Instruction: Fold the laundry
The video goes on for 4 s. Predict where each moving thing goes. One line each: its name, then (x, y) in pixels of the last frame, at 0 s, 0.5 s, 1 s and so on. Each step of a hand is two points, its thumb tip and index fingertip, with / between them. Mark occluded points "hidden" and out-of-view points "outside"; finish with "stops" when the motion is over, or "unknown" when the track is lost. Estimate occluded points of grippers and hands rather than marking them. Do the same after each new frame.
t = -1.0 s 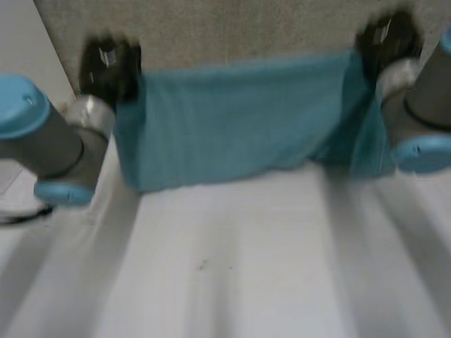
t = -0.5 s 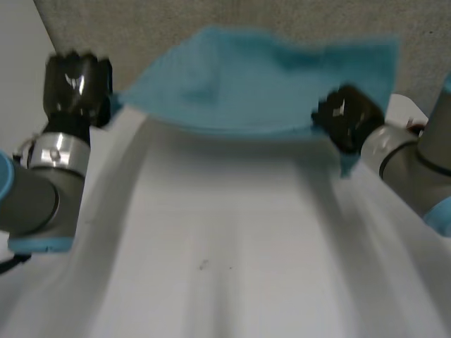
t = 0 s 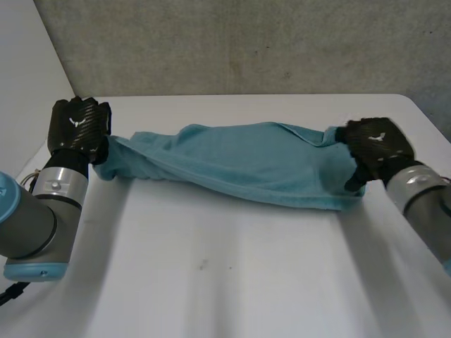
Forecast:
teal towel: (245, 163) (247, 164) (247, 164) (246, 165) (246, 167) (241, 132) (230, 44) (231, 66) (240, 161)
left robot hand: (104, 149)/(107, 132) (97, 144)/(101, 127) (97, 145)/(101, 128) (84, 142)/(89, 125) (68, 137)/(74, 120) (58, 109)/(63, 92) (57, 46)/(56, 29) (63, 82)/(64, 65) (74, 182)/(82, 167)
right robot hand: (348, 188)/(337, 136) (367, 223)/(356, 189) (359, 215)/(351, 191) (388, 187)/(380, 170) (425, 155)/(417, 143) (440, 110)/(432, 99) (419, 45)/(414, 30) (407, 81)/(398, 64) (401, 182)/(385, 166)

